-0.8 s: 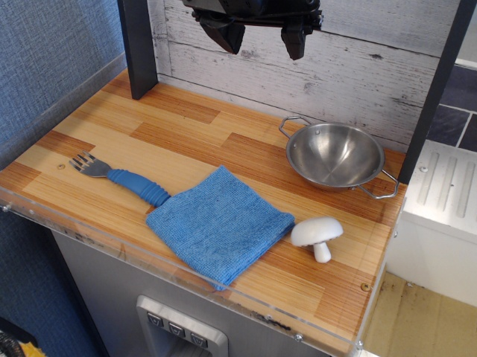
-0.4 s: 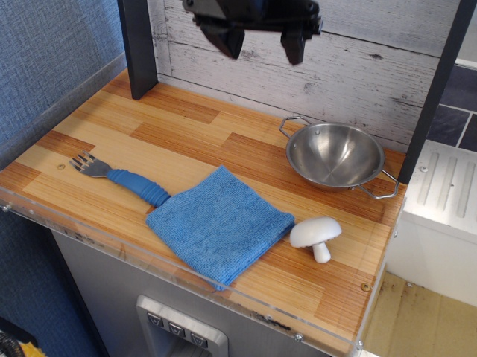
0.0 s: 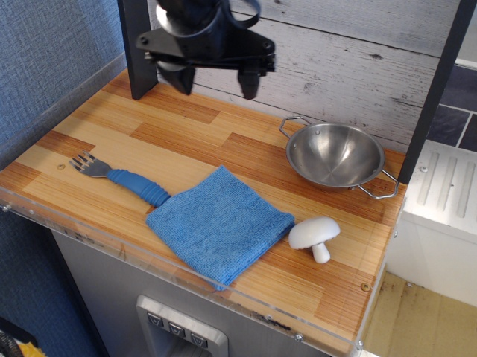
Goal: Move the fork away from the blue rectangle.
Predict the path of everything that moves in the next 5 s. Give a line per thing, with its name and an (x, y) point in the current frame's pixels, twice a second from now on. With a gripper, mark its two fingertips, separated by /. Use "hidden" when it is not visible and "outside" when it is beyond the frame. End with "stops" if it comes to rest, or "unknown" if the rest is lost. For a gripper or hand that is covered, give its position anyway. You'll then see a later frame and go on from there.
fork with blue handle: (124, 179) (124, 179) (124, 179) (124, 179) (124, 179) (119, 180) (102, 191) (107, 171) (120, 128) (142, 103) (155, 107)
black robot gripper: (186, 94)/(250, 99) (138, 132)/(202, 117) (113, 171)/(170, 142) (111, 196)/(160, 162) (120, 212)/(163, 177) (124, 220)/(159, 188) (117, 214)/(138, 196) (120, 194)/(140, 176) (133, 152)/(153, 134) (157, 126)/(175, 110) (168, 127)/(184, 112)

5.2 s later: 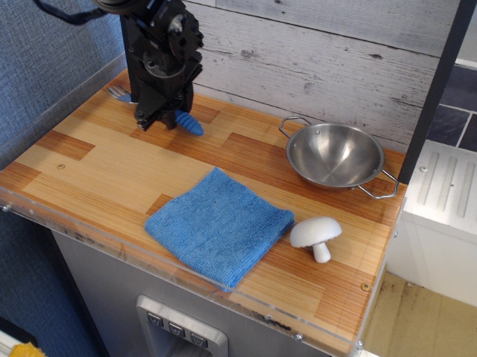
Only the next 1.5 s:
fork with blue handle: (158, 109) (165, 112) (169, 114) (172, 116)
black robot gripper: (171, 129)/(186, 113) (178, 130)/(194, 113) (183, 136)/(206, 110) (186, 141)/(215, 108)

